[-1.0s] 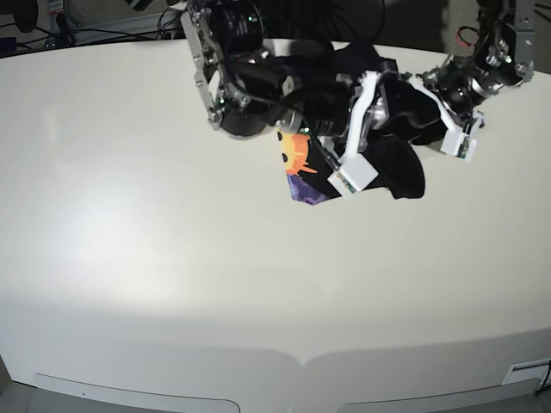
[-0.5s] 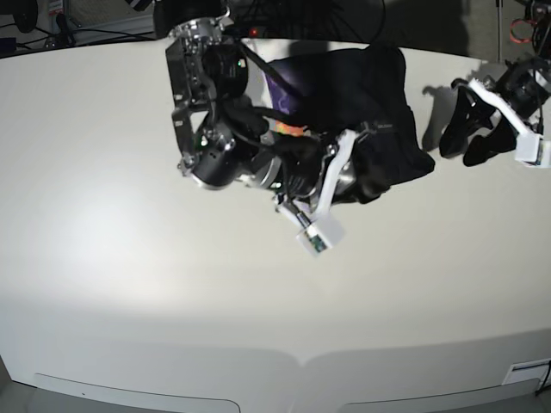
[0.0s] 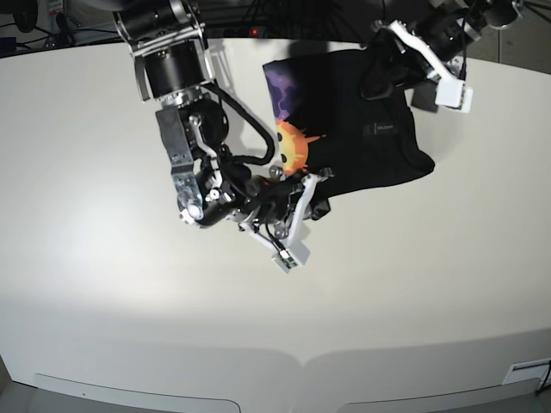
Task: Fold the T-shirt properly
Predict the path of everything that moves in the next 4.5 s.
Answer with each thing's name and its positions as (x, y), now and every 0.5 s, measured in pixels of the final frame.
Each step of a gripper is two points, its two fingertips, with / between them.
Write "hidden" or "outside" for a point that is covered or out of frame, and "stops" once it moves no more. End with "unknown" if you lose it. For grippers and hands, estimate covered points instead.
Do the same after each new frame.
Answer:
black T-shirt with sun print: (346, 120) (347, 120) (347, 119) (336, 123) (344, 151) (356, 165) stops
robot's left gripper: (361, 93)/(361, 93) (309, 64)/(309, 64) (401, 74)/(401, 74) (401, 113)/(401, 113) (399, 202)/(399, 202) (393, 227)/(393, 226) (417, 229)/(417, 229) (465, 89)/(465, 89) outside outside
robot's right gripper: (345, 221)/(344, 221) (343, 215)/(343, 215) (342, 213)/(341, 213) (313, 198)/(312, 198) (303, 149)/(303, 150) (304, 155)/(304, 156) (219, 201)/(219, 201) (136, 91)/(136, 91) outside outside

